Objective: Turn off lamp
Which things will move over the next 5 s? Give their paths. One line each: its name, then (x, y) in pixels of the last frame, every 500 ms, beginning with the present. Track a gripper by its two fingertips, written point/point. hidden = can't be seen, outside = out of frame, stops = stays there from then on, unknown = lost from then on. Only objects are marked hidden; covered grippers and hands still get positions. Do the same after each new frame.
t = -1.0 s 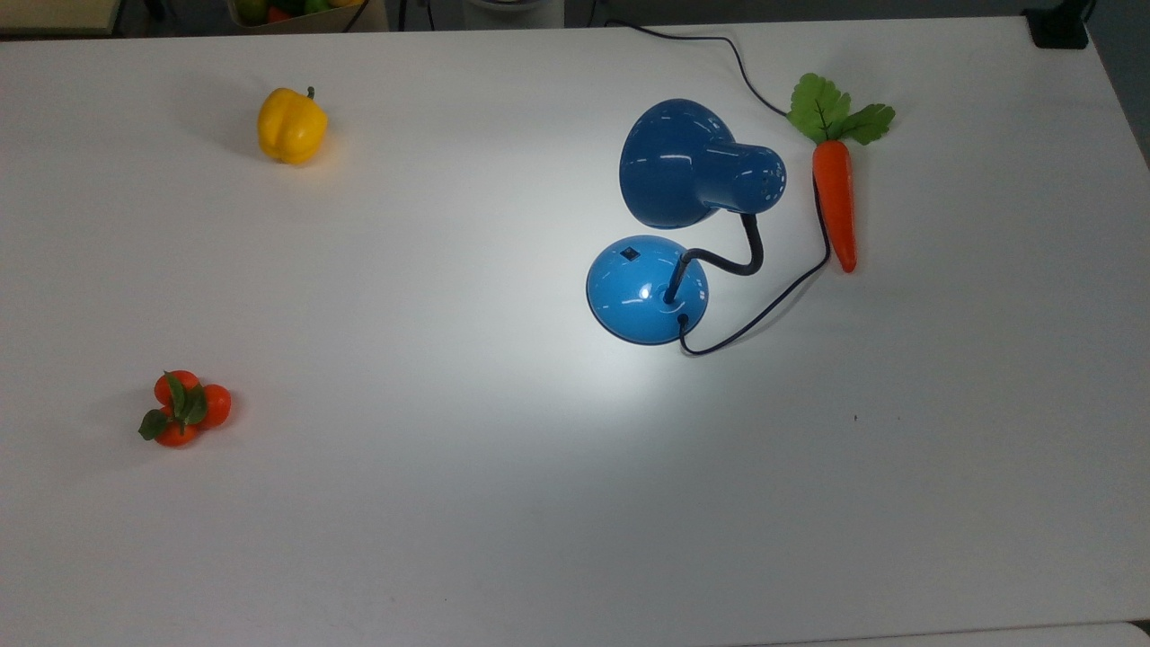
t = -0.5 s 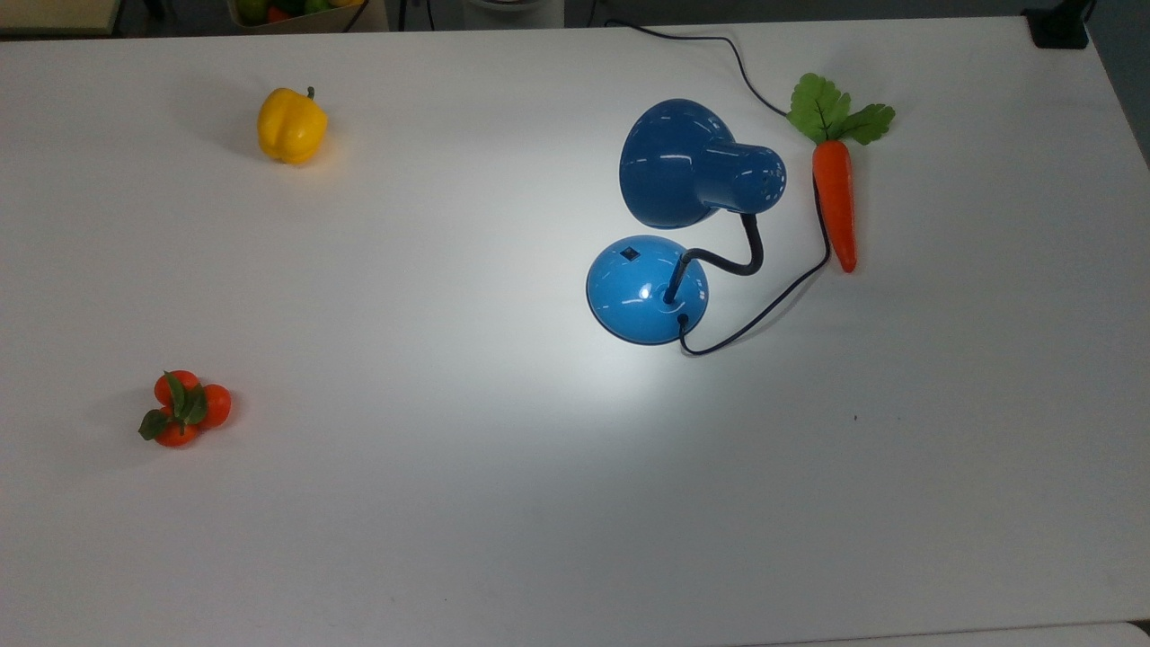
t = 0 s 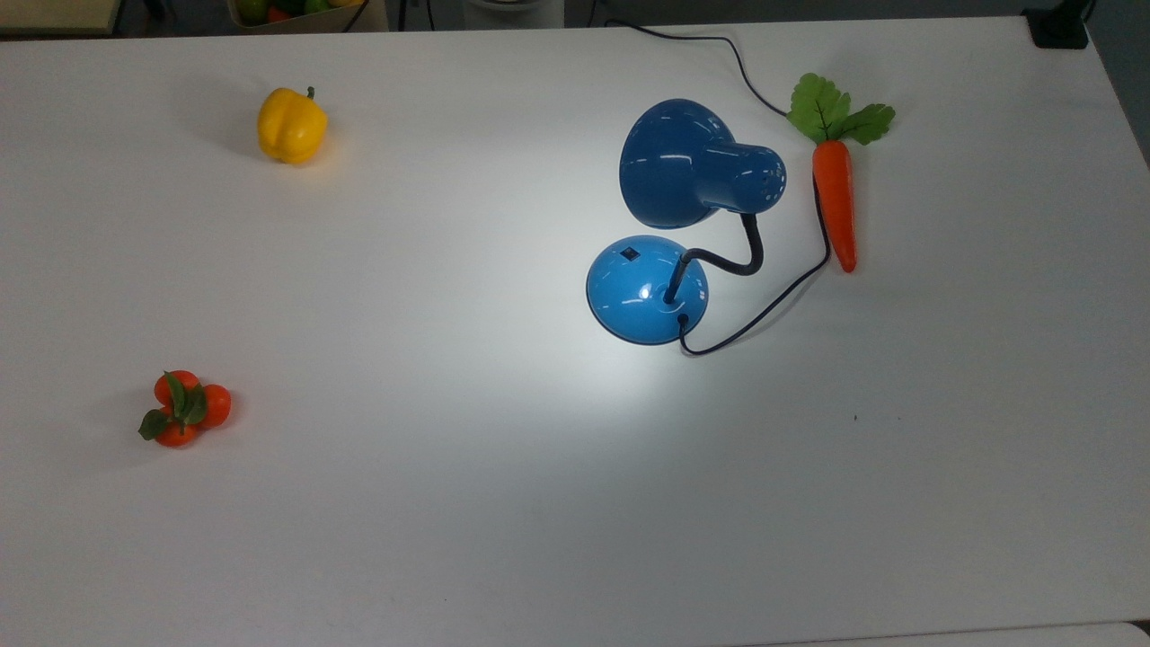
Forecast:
robot gripper: outside outside outside (463, 93)/(472, 93) (522, 149)/(529, 149) (562, 199)/(571, 199) (593, 230)/(602, 230) (613, 249)/(620, 247) (622, 253)/(629, 252) (622, 254)/(629, 252) (615, 243)/(622, 242)

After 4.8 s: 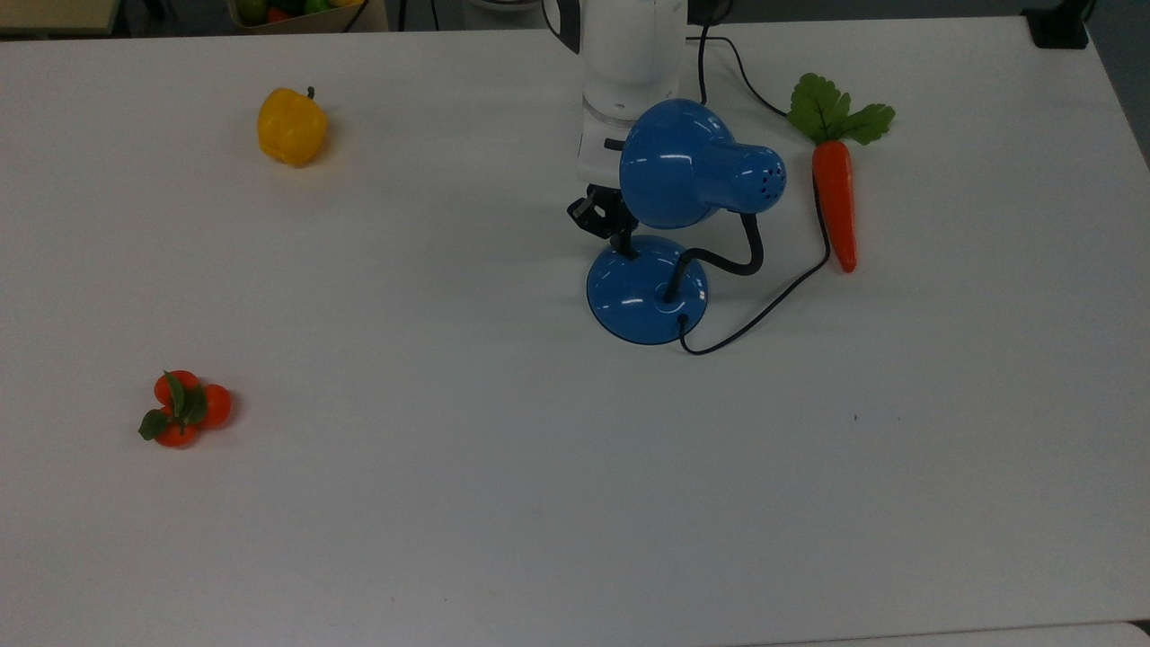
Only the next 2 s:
robot gripper: (622, 255)/(629, 253) (602, 221)/(609, 220) (516, 144)/(525, 144) (435, 70)/(444, 70) outside

